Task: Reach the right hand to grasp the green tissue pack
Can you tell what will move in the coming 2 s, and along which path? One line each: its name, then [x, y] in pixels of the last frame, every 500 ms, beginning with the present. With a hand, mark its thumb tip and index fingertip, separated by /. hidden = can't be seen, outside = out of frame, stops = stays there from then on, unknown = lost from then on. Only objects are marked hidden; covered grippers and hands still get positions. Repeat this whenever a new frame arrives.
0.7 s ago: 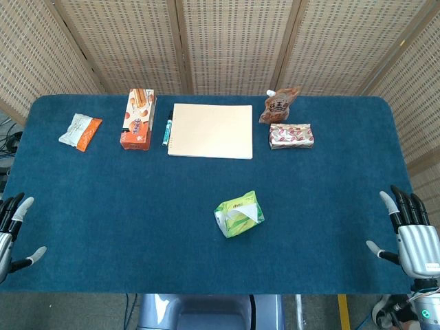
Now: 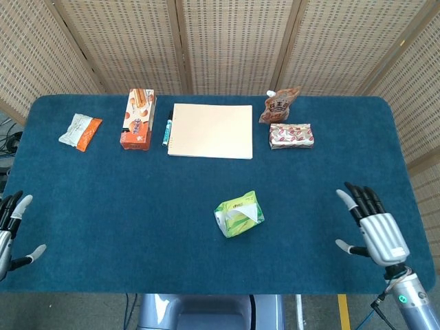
left robot hand: [45, 246]/[31, 196] [40, 241]/[23, 191] stops
right robot hand: [337, 241]/[338, 191] [270, 234]/[250, 192] [245, 225]/[233, 202] [234, 205]/[232, 199] [233, 193]/[230, 186]

